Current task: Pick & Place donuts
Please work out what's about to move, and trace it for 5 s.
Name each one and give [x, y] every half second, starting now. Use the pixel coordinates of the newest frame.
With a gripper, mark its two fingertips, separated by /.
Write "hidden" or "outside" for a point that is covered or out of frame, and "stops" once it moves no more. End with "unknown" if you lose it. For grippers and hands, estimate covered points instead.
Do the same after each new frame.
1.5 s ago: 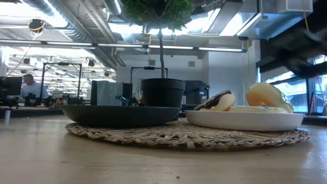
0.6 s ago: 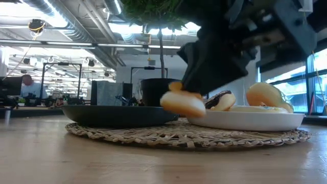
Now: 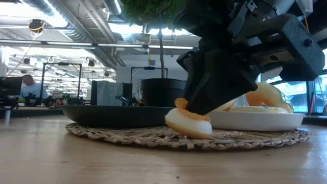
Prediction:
white donut with orange topping: [189, 121] [187, 122] [186, 123] [185, 124] [185, 124] [185, 124] [185, 127] [175, 103] [146, 85] [129, 90] [128, 97]
robot's left gripper: outside outside outside [209, 29]/[210, 19] [185, 78]/[183, 75] [189, 110]/[187, 113] [183, 125]/[181, 129] [180, 106]/[180, 106] [144, 67]/[144, 67] [129, 93]/[129, 93] [130, 93]/[130, 94]
robot's right gripper: [184, 118]/[179, 115] [190, 99]/[179, 97] [255, 43]/[239, 47] [271, 38]/[259, 43] [268, 49]/[257, 53] [268, 49]/[257, 52] [268, 49]/[257, 53] stops

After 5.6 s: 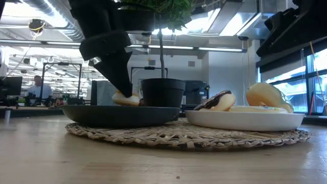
robot's left gripper: [129, 93]/[130, 95] [128, 94]/[129, 96] [133, 83]/[135, 86] [143, 59]/[143, 59] [133, 36]/[131, 29] [104, 34]/[100, 25] [93, 36]/[88, 28] [84, 32]/[79, 24] [85, 41]/[81, 34] [86, 44]/[82, 37] [86, 44]/[82, 37]
robot's right gripper: [270, 51]/[258, 54] [270, 51]/[259, 54] [270, 51]/[259, 54] [282, 46]/[267, 52] [317, 18]/[295, 31] [298, 28]/[283, 38] [305, 22]/[288, 33] [304, 21]/[287, 31] [304, 21]/[287, 31] [295, 28]/[281, 37] [288, 25]/[275, 33]

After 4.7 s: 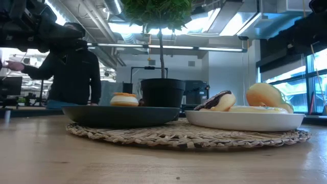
robot's right gripper: [294, 25]/[280, 34] [279, 28]/[269, 35] [262, 38]/[256, 43] [256, 48]/[251, 53] [252, 57]/[248, 60] [252, 60]/[248, 63] [252, 60]/[248, 63] [253, 55]/[249, 59] [254, 50]/[250, 54] stops

